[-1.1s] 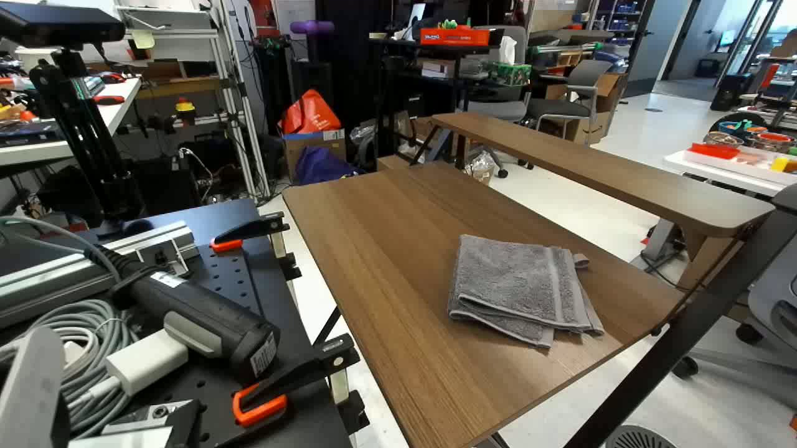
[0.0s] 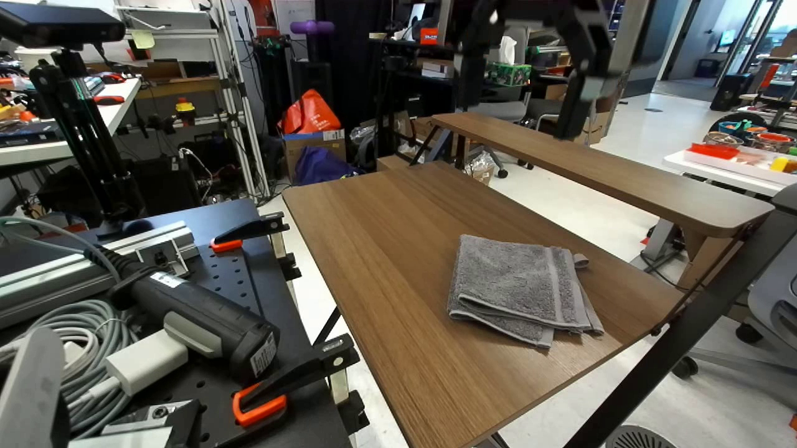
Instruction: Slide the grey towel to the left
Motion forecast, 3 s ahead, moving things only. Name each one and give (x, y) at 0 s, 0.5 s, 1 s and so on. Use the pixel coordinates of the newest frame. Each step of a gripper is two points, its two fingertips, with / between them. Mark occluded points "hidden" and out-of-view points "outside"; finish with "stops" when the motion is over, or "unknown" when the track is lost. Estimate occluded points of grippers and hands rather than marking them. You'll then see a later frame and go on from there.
folded grey towel: (521, 287) (521, 287) (521, 287) (520, 286) (506, 266) (475, 238) (457, 223)
gripper: (564, 138)/(472, 109) (543, 253)/(477, 215) (544, 302)/(489, 261) (531, 304)/(484, 268) (514, 285)/(470, 257) (482, 249)/(442, 229) (464, 233)/(426, 216)

